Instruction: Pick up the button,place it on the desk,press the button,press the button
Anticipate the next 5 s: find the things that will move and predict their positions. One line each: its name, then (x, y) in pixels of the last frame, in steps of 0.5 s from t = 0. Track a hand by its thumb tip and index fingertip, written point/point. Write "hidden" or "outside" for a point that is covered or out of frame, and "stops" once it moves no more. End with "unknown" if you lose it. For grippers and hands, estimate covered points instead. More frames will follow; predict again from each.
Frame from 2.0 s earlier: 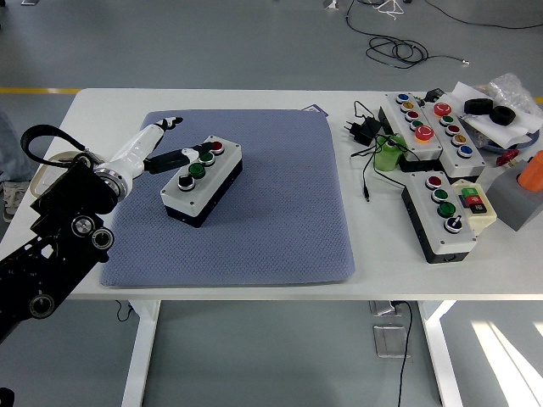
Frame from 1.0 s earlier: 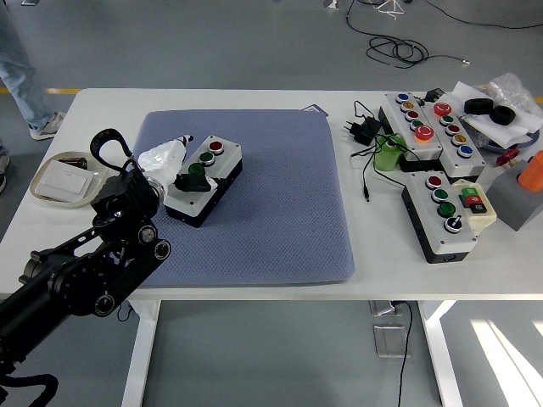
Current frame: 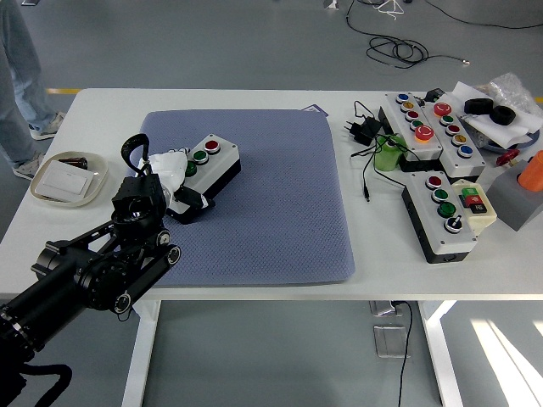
white and black four-button control box: (199, 178) (195, 177) (202, 165) (233, 164) (249, 183) (244, 199) (240, 204) (239, 204) (237, 201) stops
white and black robot hand: (212, 204)/(189, 152) (204, 204)/(183, 153) (205, 191)/(187, 141) (226, 191)/(222, 137) (234, 208)/(248, 155) (228, 222)/(247, 173) (224, 227)/(242, 178) (223, 227)/(241, 177) (219, 223)/(243, 167) (214, 213)/(243, 157) (232, 185)/(257, 118)

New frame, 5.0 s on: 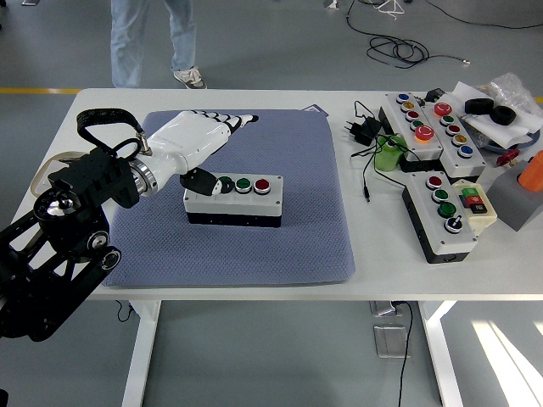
white and black robot hand: (232, 185)/(257, 118) (234, 201)/(261, 148) (221, 206)/(246, 174) (220, 210)/(243, 179) (218, 214)/(242, 182) (223, 207)/(248, 177) (233, 208)/(258, 178) (235, 215)/(260, 184) (234, 211)/(259, 180) (241, 188)/(262, 152) (251, 154)/(248, 94)

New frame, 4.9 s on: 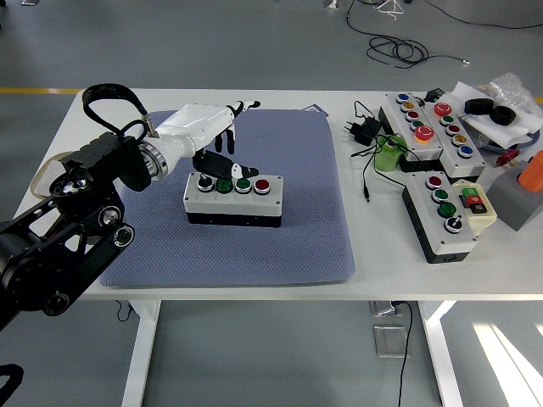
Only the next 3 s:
white and black robot hand: (257, 172)/(259, 104) (229, 80)/(205, 53) (167, 63)/(173, 73) (149, 67)/(163, 81) (136, 67)/(155, 82) stops

